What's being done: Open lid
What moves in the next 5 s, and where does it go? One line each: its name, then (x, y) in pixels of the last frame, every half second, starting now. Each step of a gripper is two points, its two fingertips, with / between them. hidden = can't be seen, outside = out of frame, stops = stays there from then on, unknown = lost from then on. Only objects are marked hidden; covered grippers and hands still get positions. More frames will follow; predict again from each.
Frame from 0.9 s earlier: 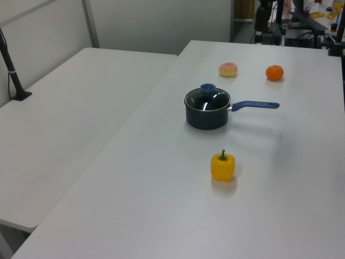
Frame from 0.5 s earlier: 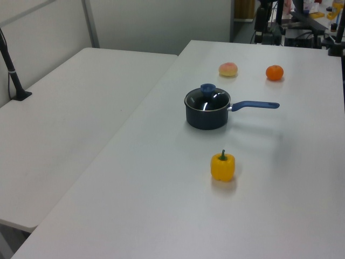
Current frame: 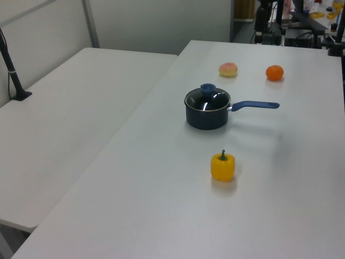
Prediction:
gripper: (262, 34)/(257, 43) (262, 34)/(257, 43) (262, 34)/(257, 43) (250, 38)/(244, 47) (230, 49)/(224, 58) (218, 65)/(212, 75) (211, 76)/(204, 88) (210, 83)/(204, 96) (209, 84)/(205, 95) (208, 86)/(205, 96) (207, 82)/(204, 92)

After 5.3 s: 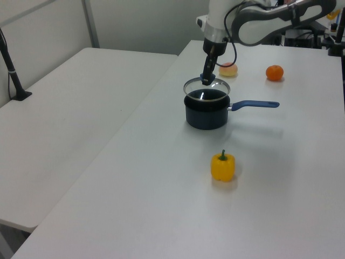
glass pot lid with blue knob: (207, 89) (222, 75) (257, 70) (287, 80) (309, 93) (314, 103) (295, 120) (287, 125) (284, 128) stops
gripper: (209, 74)/(205, 84) (223, 61)/(219, 71) (254, 55)/(253, 66) (279, 63)/(281, 73) (301, 81)/(305, 91) (308, 92)/(314, 101) (290, 107)/(293, 117) (284, 112)/(285, 123) (287, 108)/(289, 124) (284, 88)/(287, 105) (277, 52)/(275, 65)

